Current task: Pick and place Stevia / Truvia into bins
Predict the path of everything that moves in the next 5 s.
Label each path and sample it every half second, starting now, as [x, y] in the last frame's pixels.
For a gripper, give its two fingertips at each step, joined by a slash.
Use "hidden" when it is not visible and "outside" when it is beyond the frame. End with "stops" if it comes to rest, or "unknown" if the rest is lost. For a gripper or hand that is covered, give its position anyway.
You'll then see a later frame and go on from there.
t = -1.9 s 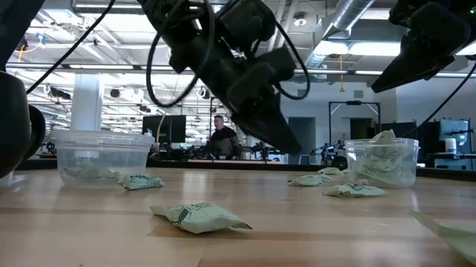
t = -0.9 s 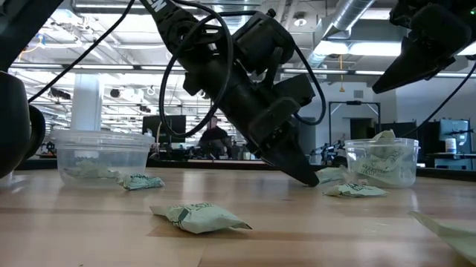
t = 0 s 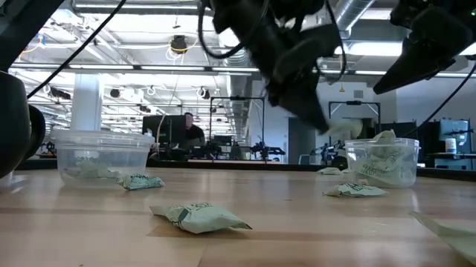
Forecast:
pale green sweetener packet: [344, 129] [354, 132] [365, 135] [370, 141] stops
pale green sweetener packet: [355, 191] [355, 191] [355, 191] [355, 191] [355, 191] [355, 191] [355, 191] [355, 191] [368, 186] [368, 177] [368, 154]
robot's left gripper: [323, 130]/[323, 130] [360, 120]/[360, 120] [359, 122]/[360, 121] [347, 105]/[352, 100] [303, 125]/[305, 120] [332, 168]/[339, 167] [328, 182]/[335, 183] [332, 183]/[339, 184] [345, 193]/[350, 195] [352, 180]/[352, 180] [353, 103]/[353, 103]

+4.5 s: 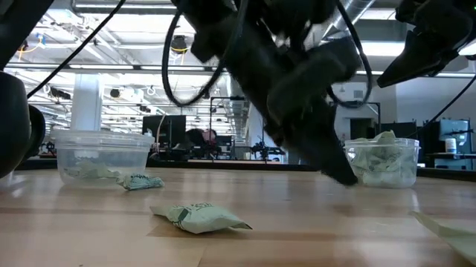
pale green sweetener packet: [368, 177] [368, 154] [368, 132] [369, 117] [374, 137] stops
green printed sweetener packet: [141, 182] [141, 182] [141, 182] [141, 182] [141, 182] [141, 182] [141, 182] [141, 182] [141, 182] [137, 182] [126, 181]
wide clear plastic tub: [103, 159] [103, 159] [103, 159] [103, 159] [103, 159] [103, 159] [103, 159] [103, 159] [103, 159] [100, 159] [87, 158]
robot's left gripper: [352, 180]/[352, 180] [353, 103]/[353, 103] [356, 106]/[356, 106] [357, 117]/[358, 116] [352, 102]/[356, 95] [217, 108]/[213, 101] [167, 128]/[156, 123] [179, 141]/[166, 134] [155, 167]/[141, 166] [149, 167]/[137, 165] [137, 183]/[125, 185]

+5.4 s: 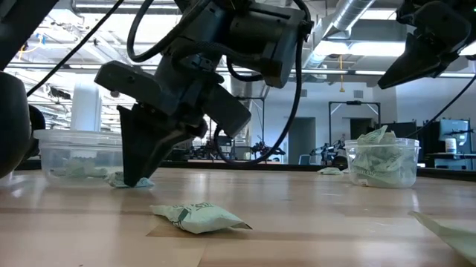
green printed sweetener packet: [129, 180] [169, 171] [151, 139] [126, 112] [81, 119] [83, 155] [85, 165] stops
pale green sweetener packet: [200, 218] [200, 218] [200, 218] [200, 218] [200, 218] [200, 218] [200, 218] [200, 218] [200, 218] [200, 218] [230, 207]
robot's left gripper: [144, 184]/[136, 186] [168, 176]/[168, 176] [181, 115]/[181, 115] [124, 114]/[124, 114] [86, 124]/[86, 124] [91, 125]/[84, 125] [140, 96]/[131, 96] [237, 4]/outside [250, 65]/[216, 51] [224, 198]/[178, 203] [240, 206]/[215, 216]

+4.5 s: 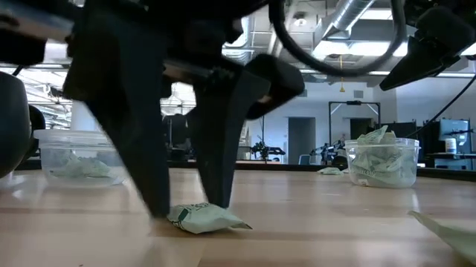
pale green sweetener packet: [200, 218] [232, 206] [202, 152] [129, 104] [93, 119] [88, 136] [87, 150] [87, 161] stops
pale green sweetener packet: [457, 237] [457, 237] [457, 237] [457, 237] [457, 237] [457, 237] [457, 237] [457, 237] [457, 237] [447, 229] [401, 189]
robot's left gripper: [222, 204]/[175, 211] [240, 205]/[218, 215] [206, 172]/[206, 172] [119, 92]/[119, 92] [89, 125]/[89, 125] [94, 125]/[82, 128] [252, 49]/[239, 39] outside outside/[465, 48] [460, 224]/[423, 256] [446, 239]/[432, 250]

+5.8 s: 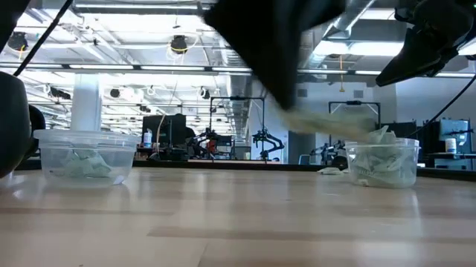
pale green sweetener packet: [326, 124] [245, 126] [164, 128] [83, 130] [92, 157] stops
robot's left gripper: [291, 109]/[291, 109] [184, 103]/[184, 103] [120, 94]/[120, 94] [80, 119]/[80, 119] [86, 120]/[81, 121] [173, 69]/[168, 67] [235, 29]/[232, 24] [212, 76]/[210, 71] [197, 94]/[194, 90] [192, 103]/[189, 99] [198, 100]/[195, 96]
robot's right gripper: [377, 82]/[378, 84] [377, 82]/[378, 84] [377, 81]/[377, 84] [376, 81]/[377, 83] [376, 79]/[376, 82] [376, 79]/[376, 82] [375, 79]/[376, 82] [383, 79]/[382, 85] [398, 112]/[401, 118] [397, 140]/[399, 143] [396, 158]/[399, 160]

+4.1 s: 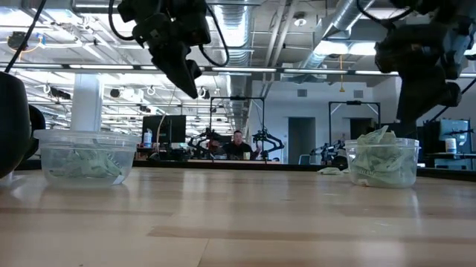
pale green sweetener packet: [370, 147] [369, 147] [367, 148] [347, 150] [317, 150] stops
pale green sweetener packet: [374, 137] [372, 139] [371, 140] [348, 144] [319, 145] stops
round clear plastic tub: [382, 162] [380, 162] [378, 162] [356, 162] [325, 159] stops
robot's left gripper: [196, 96]/[193, 92] [192, 102]/[189, 98] [198, 99]/[195, 96] [200, 98]/[197, 95] [203, 97]/[200, 93] [203, 97]/[200, 93] [203, 97]/[199, 93] [206, 95]/[203, 92] [206, 100]/[204, 98] [204, 104]/[202, 103] [200, 108]/[200, 108]
robot's right gripper: [400, 118]/[403, 123] [395, 142]/[398, 145] [395, 161]/[398, 163] [357, 157]/[359, 157] [331, 150]/[333, 151] [326, 143]/[328, 144] [337, 136]/[338, 136] [337, 149]/[337, 148] [333, 167]/[330, 163] [331, 175]/[329, 173] [330, 167]/[330, 167]

